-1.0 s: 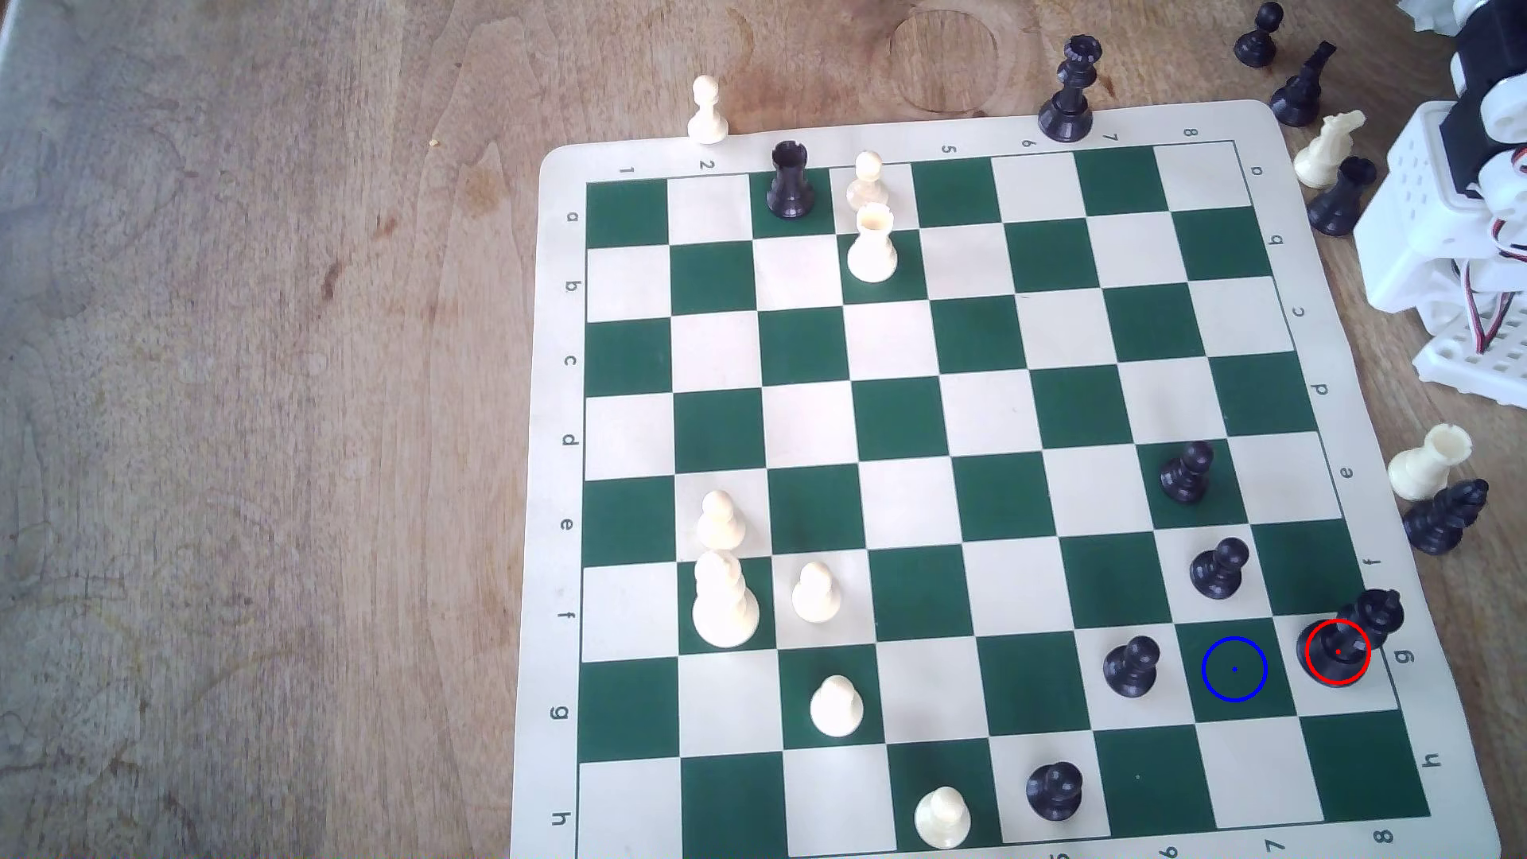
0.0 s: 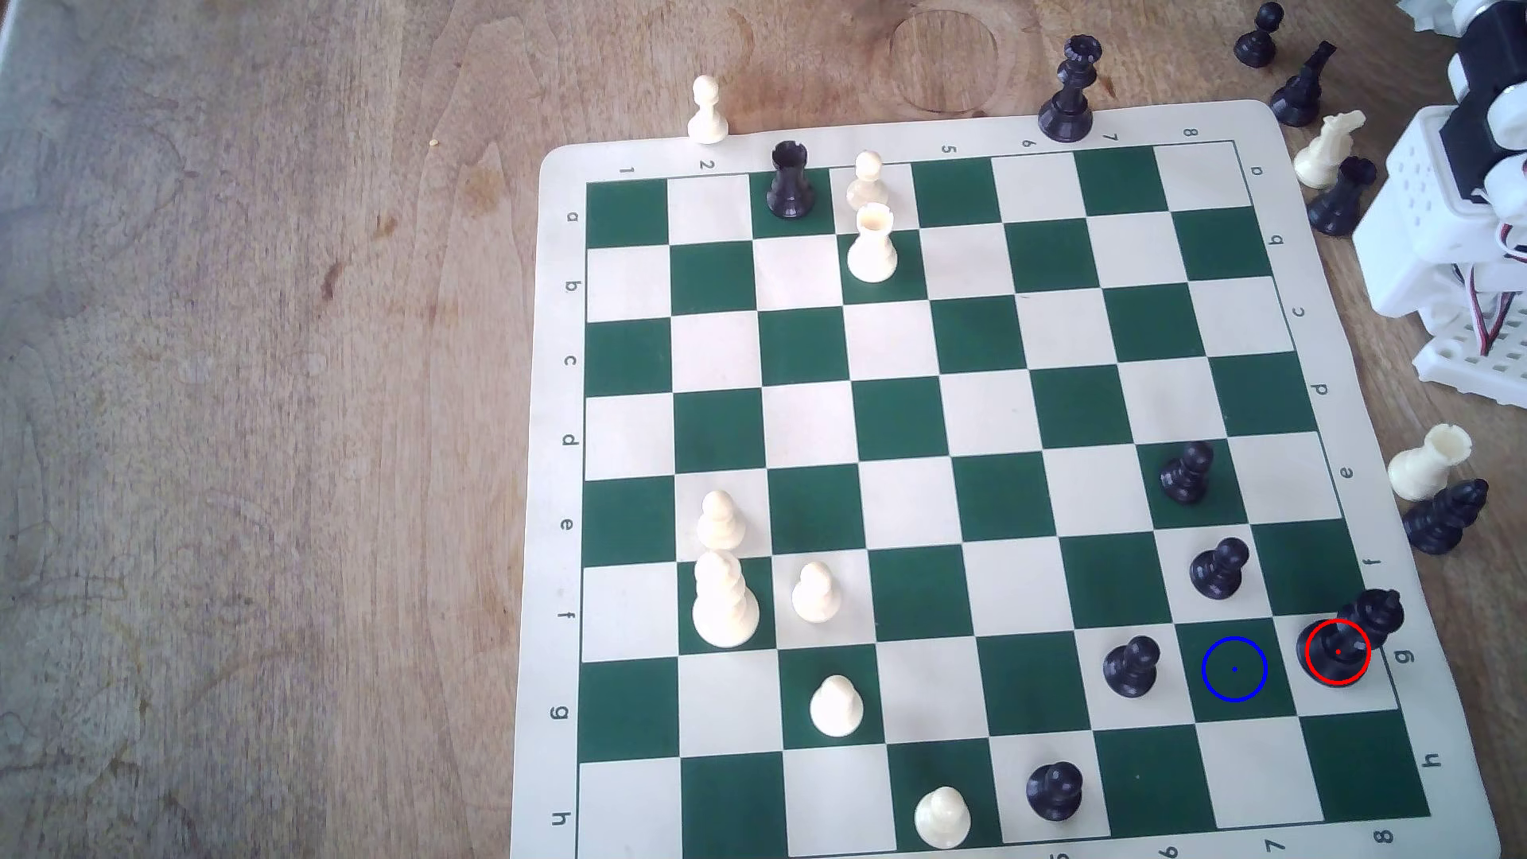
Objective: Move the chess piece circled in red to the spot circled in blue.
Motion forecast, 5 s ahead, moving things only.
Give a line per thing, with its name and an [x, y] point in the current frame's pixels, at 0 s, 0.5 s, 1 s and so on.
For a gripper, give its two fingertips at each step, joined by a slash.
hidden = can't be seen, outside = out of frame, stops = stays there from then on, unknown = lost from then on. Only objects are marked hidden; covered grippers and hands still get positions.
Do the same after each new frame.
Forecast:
black chess king: [1350, 637] [1350, 637] [1350, 637] [1350, 637] [1350, 637] [1350, 637] [1350, 637] [1348, 635] [1350, 626] [1350, 618] [1254, 650]
gripper: outside [1328, 129]/[1327, 128] [1235, 329]/[1219, 312] [1408, 506]/[1355, 474] [1401, 594]/[1347, 563] [1374, 614]/[1320, 580] [1383, 623]/[1337, 595] [1381, 642]/[1340, 617] [1383, 641]/[1360, 627] [1418, 628]/[1391, 611] [1285, 665]/[1262, 647]

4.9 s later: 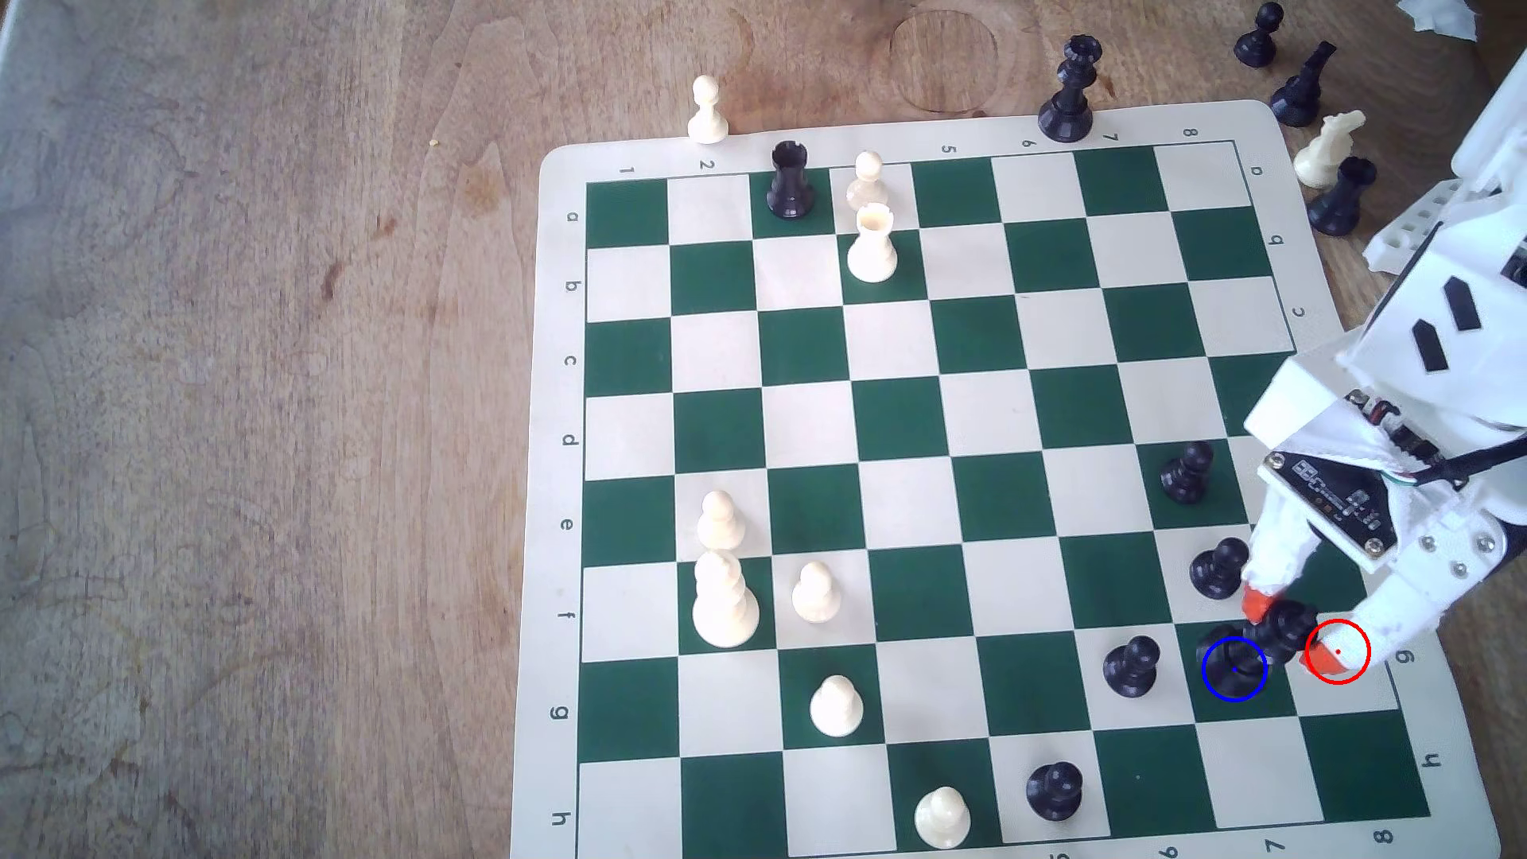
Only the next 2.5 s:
gripper: [1293, 661]/[1269, 642] [1286, 667]/[1264, 649] [1298, 681]/[1275, 664] [1298, 673]/[1276, 657] [1281, 665]/[1236, 630] [1239, 565]/[1191, 522]

